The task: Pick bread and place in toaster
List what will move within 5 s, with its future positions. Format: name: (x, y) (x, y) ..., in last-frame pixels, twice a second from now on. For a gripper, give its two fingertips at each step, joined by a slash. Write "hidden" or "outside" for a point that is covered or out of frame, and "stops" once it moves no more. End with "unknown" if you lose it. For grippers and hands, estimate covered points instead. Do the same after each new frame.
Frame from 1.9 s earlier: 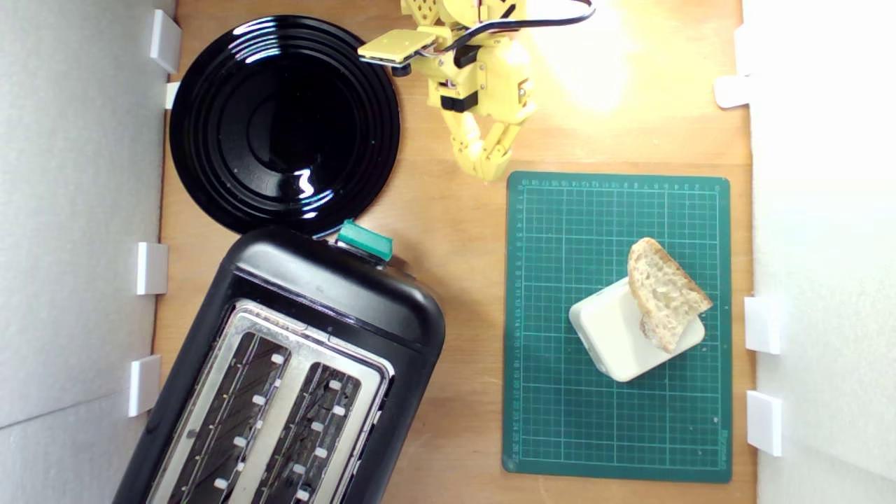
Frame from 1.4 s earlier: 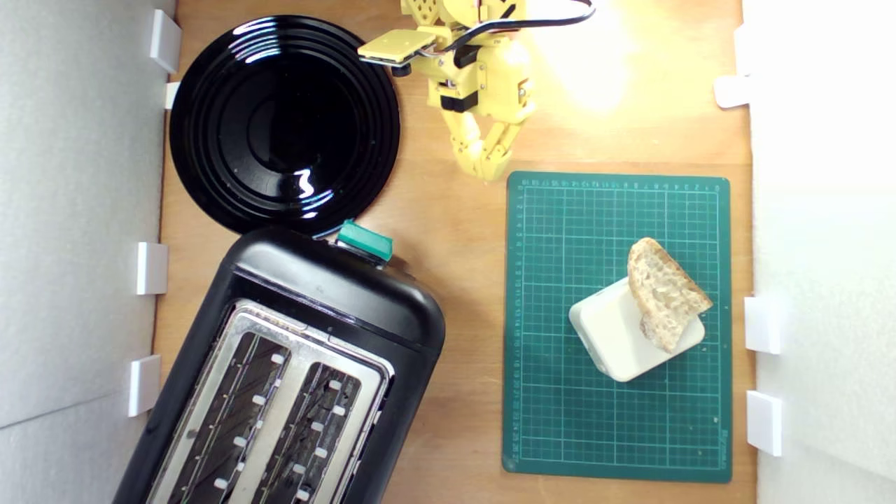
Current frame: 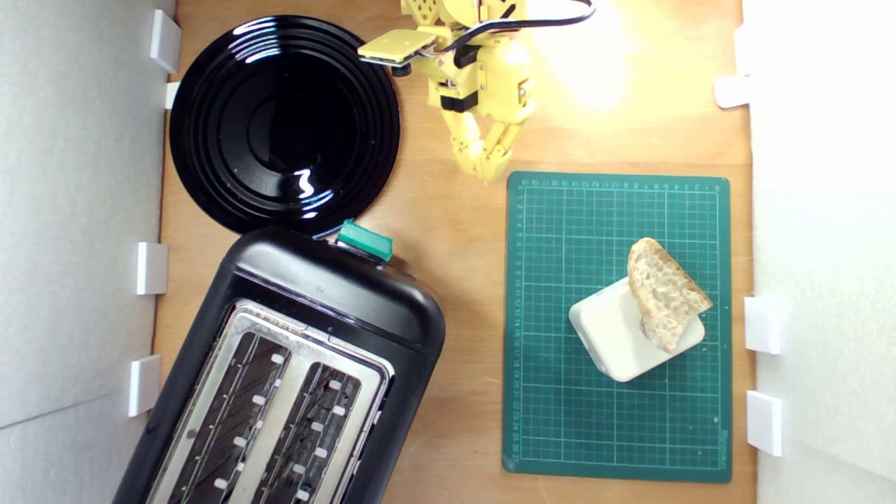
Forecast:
yellow robot gripper: (482, 175)/(490, 179) (482, 175)/(490, 179) (486, 174)/(494, 178) (503, 177)/(511, 181) (545, 196)/(555, 199) (578, 201)/(590, 204) (593, 204)/(607, 207) (594, 204)/(608, 207) (590, 206)/(608, 211) (583, 209)/(608, 218) (580, 213)/(610, 226)

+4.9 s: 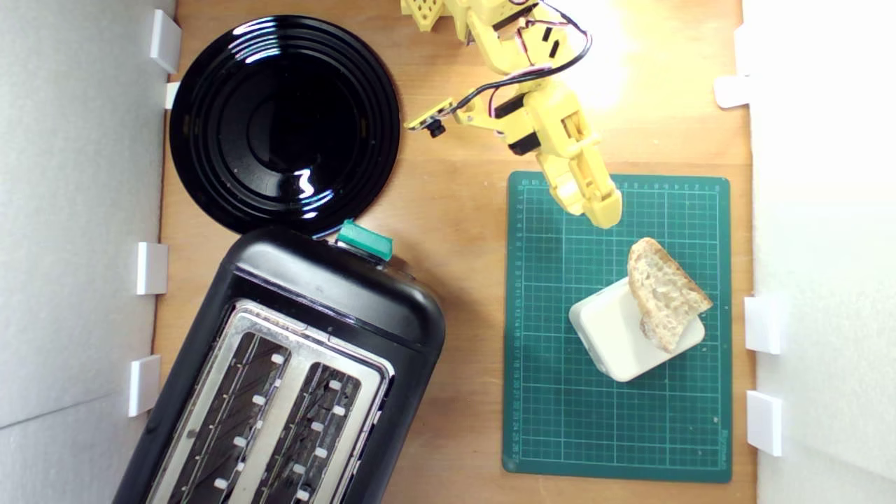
slice of bread: (666, 294) (666, 294) (666, 294) (666, 294) (666, 294) (666, 294) (666, 294) (667, 295) (668, 296) (669, 298) (677, 316)
yellow robot gripper: (578, 211)/(608, 224) (588, 219)/(618, 232) (597, 227)/(629, 239) (613, 232)/(646, 244) (619, 238)/(657, 252) (620, 245)/(657, 261) (625, 253)/(662, 270) (629, 258)/(665, 272) (634, 259)/(661, 271) (638, 260)/(657, 269) (643, 271)/(663, 280)

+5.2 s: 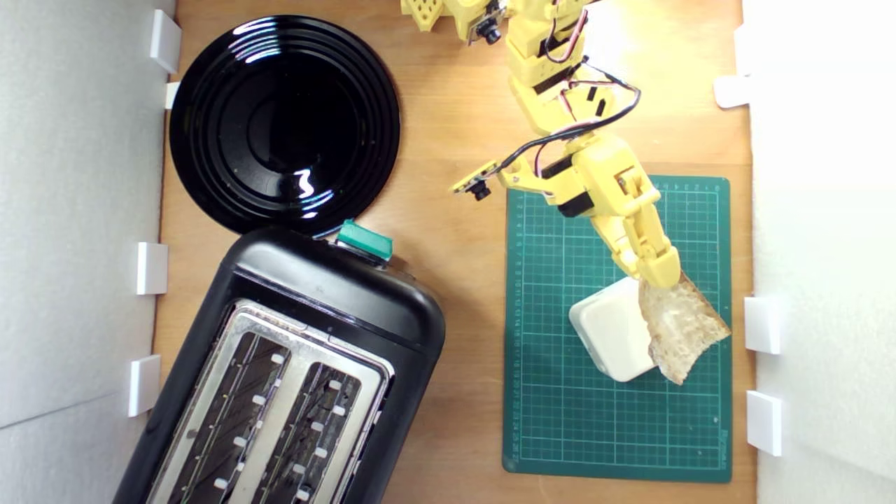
slice of bread: (680, 323) (660, 336) (648, 311) (636, 324) (640, 342) (640, 338) (561, 329) (446, 322) (373, 308) (299, 294) (239, 284)
yellow robot gripper: (645, 276)/(665, 284) (627, 284)/(648, 294) (617, 258)/(640, 270) (601, 268)/(629, 280) (598, 277)/(630, 290) (592, 263)/(630, 274) (521, 251)/(562, 261) (420, 245)/(463, 256) (356, 229)/(398, 247) (292, 214)/(332, 238) (239, 204)/(278, 233)

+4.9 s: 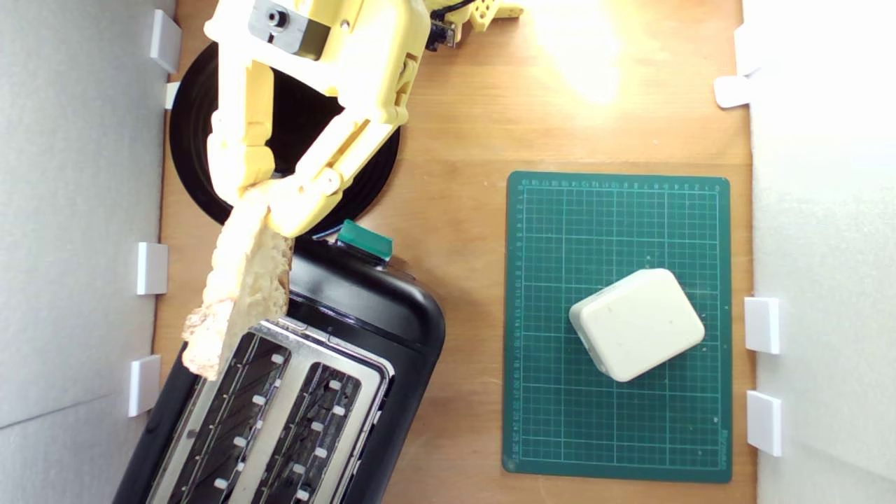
slice of bread: (241, 283) (234, 288) (237, 298) (228, 319) (225, 333) (229, 345) (232, 357) (230, 369) (232, 381) (245, 396) (253, 405)
yellow robot gripper: (241, 202)/(280, 231) (230, 211)/(270, 242) (228, 228)/(272, 258) (219, 247)/(263, 276) (216, 265)/(260, 293) (219, 281)/(262, 308) (223, 296)/(264, 323) (226, 310)/(267, 334) (227, 321)/(269, 345) (230, 323)/(285, 351) (229, 314)/(298, 350)

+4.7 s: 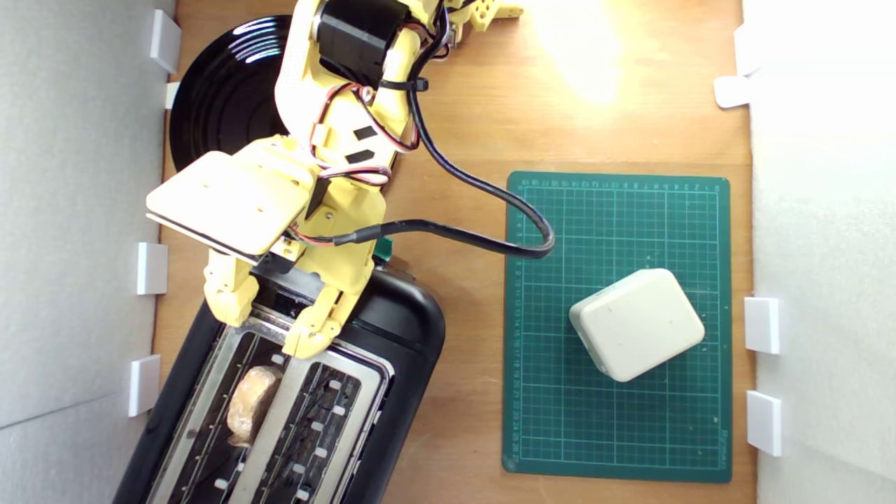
yellow robot gripper: (231, 322)/(295, 354) (228, 309)/(300, 347) (358, 293)/(410, 329) (494, 216)/(525, 245) (487, 183)/(521, 203) (480, 165)/(514, 179) (484, 165)/(498, 174) stops

